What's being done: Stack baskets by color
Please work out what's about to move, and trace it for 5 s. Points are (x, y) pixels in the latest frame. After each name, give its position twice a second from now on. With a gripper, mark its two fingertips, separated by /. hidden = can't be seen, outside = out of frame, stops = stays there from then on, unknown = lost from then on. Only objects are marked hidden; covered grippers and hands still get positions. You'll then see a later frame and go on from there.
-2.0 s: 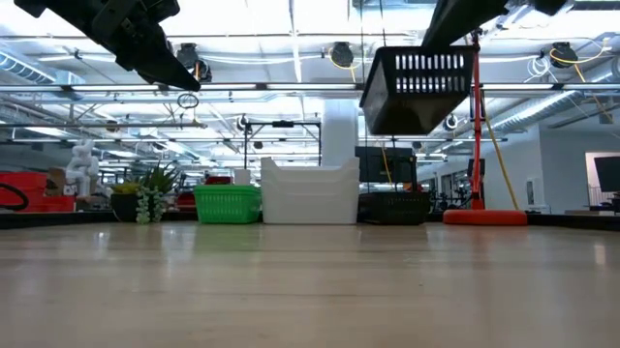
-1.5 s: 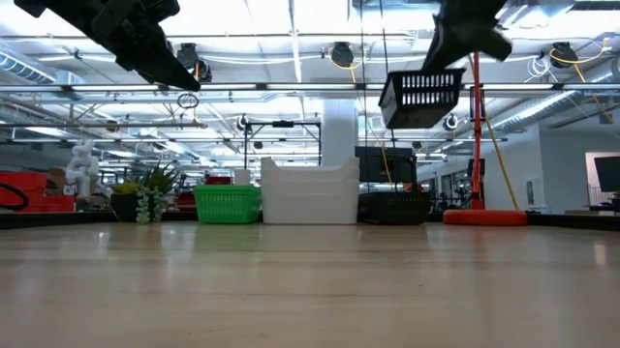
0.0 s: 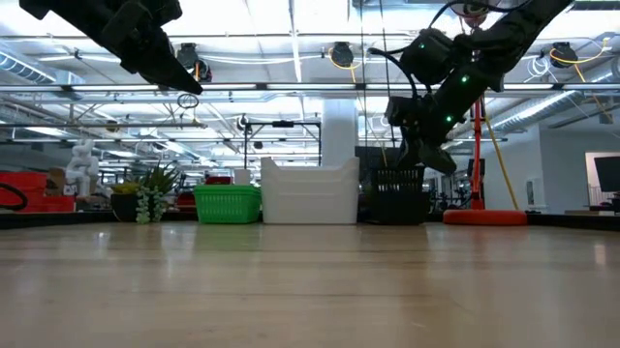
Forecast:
small black slotted basket: (397, 187) (397, 194) (398, 203) stops
robot's left gripper: (202, 93)/(202, 92) (202, 93)/(202, 93) (205, 90)/(204, 89) (206, 86)/(206, 85) (203, 93)/(203, 92) (200, 88)/(200, 87) (193, 84)/(192, 83) (189, 84)/(188, 83) (189, 84)/(188, 83) (181, 79)/(180, 78) (155, 79)/(154, 79)
robot's right gripper: (399, 167)/(399, 166) (397, 171)/(396, 170) (403, 176)/(402, 171) (389, 136)/(391, 134) (431, 115)/(431, 115) (472, 102)/(472, 102) (483, 82)/(483, 82) (487, 80)/(487, 80) (496, 51)/(496, 51) (492, 74)/(492, 74) (492, 89)/(492, 89)

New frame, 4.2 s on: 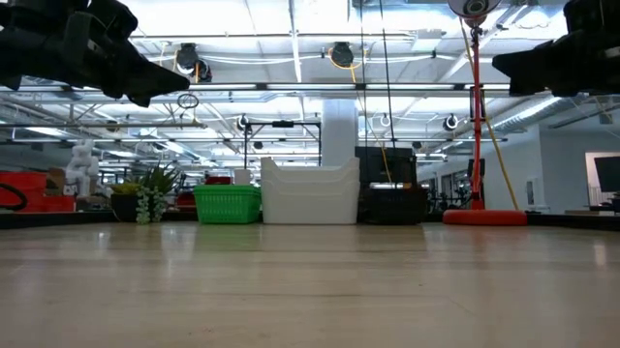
robot's left gripper: (189, 84)/(188, 83) (169, 78)/(169, 78) (149, 88)/(149, 88) (135, 80)/(135, 80) (135, 72)/(134, 71) stops
robot's right gripper: (498, 59)/(498, 59) (492, 88)/(492, 88) stops

